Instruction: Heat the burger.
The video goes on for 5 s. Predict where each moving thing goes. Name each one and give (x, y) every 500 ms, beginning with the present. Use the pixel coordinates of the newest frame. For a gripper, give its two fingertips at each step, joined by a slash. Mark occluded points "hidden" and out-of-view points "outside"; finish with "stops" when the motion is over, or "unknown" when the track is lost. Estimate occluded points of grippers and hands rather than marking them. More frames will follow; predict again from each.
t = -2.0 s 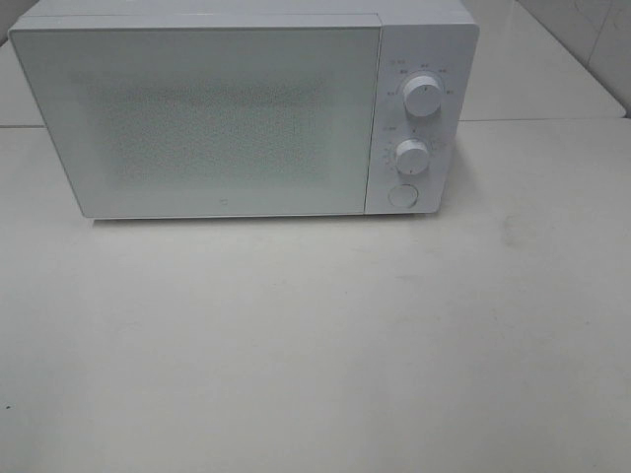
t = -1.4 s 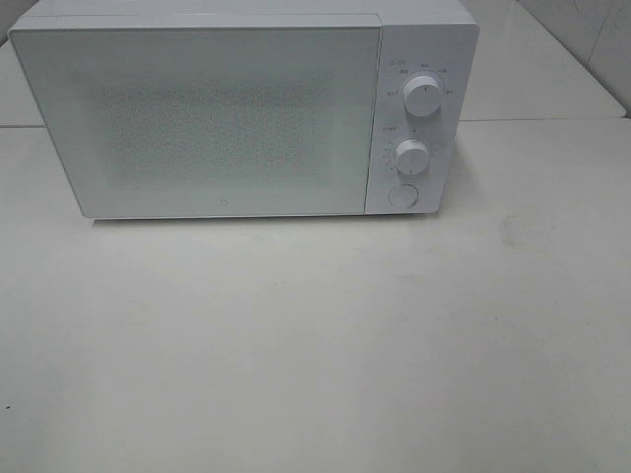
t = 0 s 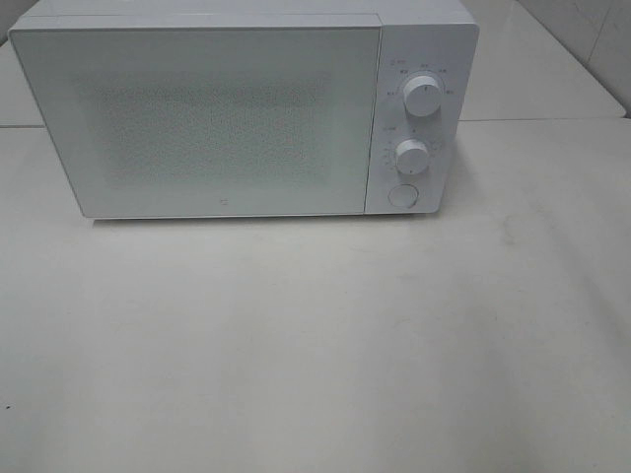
black robot gripper: outside outside outside (461, 161)/(467, 159) (430, 205)/(436, 203) (434, 216)/(440, 213) (444, 224)/(446, 220) (444, 227)/(444, 222) (435, 222)/(435, 217) (420, 213)/(420, 208) (408, 203)/(408, 199)

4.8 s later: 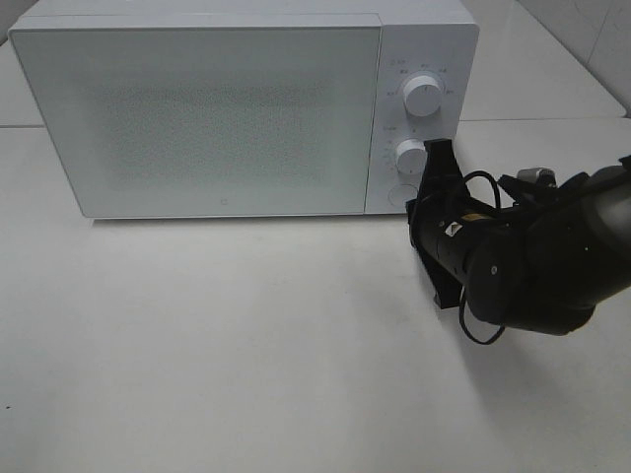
white microwave door: (209, 122) (209, 122) (209, 122) (208, 125) (197, 147) (153, 203) (125, 215) stops
black robot gripper: (411, 208)/(411, 203) (403, 198)/(403, 193) (397, 196)/(397, 191) (401, 197)/(401, 192) (399, 194)/(399, 189) (397, 194)/(397, 189) (398, 193)/(398, 188) (400, 192)/(400, 187) (406, 199)/(406, 194) (397, 235)/(400, 231) (389, 270)/(394, 267)

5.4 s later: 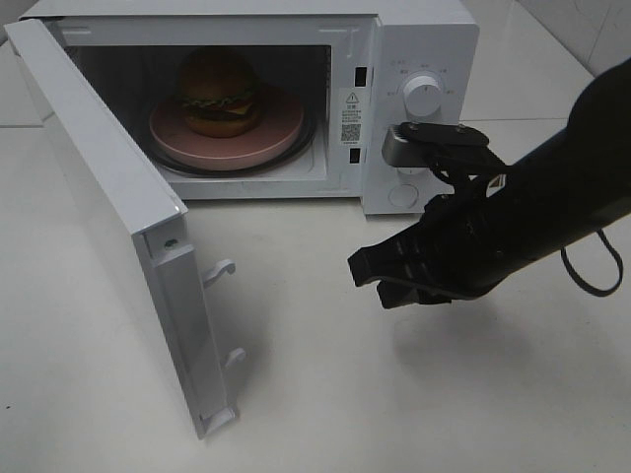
black robot gripper: (383, 299)/(389, 296) (395, 286)/(405, 288) (411, 274)/(423, 276) (434, 261)/(447, 260) (440, 244)/(453, 240) (377, 206)/(388, 203) (325, 183)/(336, 180) (290, 182)/(302, 176) (259, 181)/(271, 173) (244, 181)/(256, 168) (232, 177)/(243, 158)

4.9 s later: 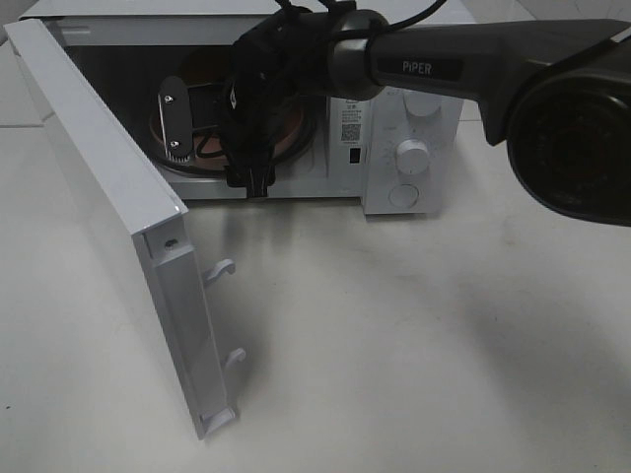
pink plate: (226, 126) (226, 127) (228, 127) (233, 126) (239, 133) (240, 147) (239, 164) (255, 176) (286, 186) (320, 197) (353, 210)
burger: (219, 93) (219, 93) (221, 94) (225, 95) (230, 102) (229, 112) (226, 126) (240, 134) (270, 142) (303, 149) (332, 155)
black robot gripper: (231, 177)/(243, 160) (237, 173)/(242, 156) (242, 164)/(243, 156) (249, 163)/(250, 155) (260, 169)/(260, 161) (271, 179)/(271, 171) (279, 194)/(279, 186) (298, 211)/(298, 203) (330, 228)/(329, 219) (366, 245)/(364, 236) (401, 265)/(399, 256)

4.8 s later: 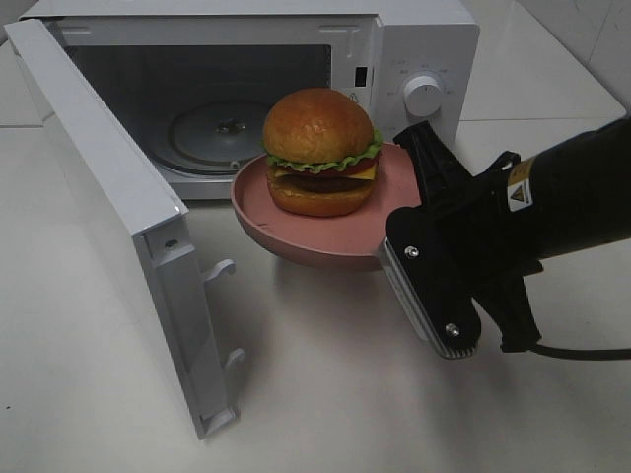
pink plate: (341, 204) (371, 218) (442, 209) (538, 197) (617, 177) (629, 166) hidden hidden hidden hidden hidden
burger: (321, 153) (348, 159) (418, 146) (517, 135) (599, 125) hidden hidden hidden hidden hidden hidden
black robot gripper: (387, 256)/(385, 247) (422, 279)/(418, 269) (490, 276)/(486, 265) (582, 264)/(580, 253) (629, 246)/(629, 236) outside outside outside (629, 340)/(629, 330) (624, 353)/(623, 344) (606, 363)/(609, 353)

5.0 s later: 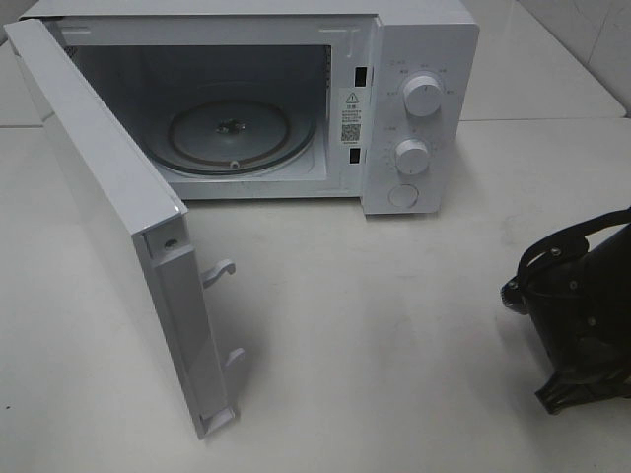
black robot gripper: (606, 363)/(609, 353) (590, 394)/(611, 355) (572, 390)/(595, 350) (607, 380)/(615, 336) outside outside outside outside outside outside outside

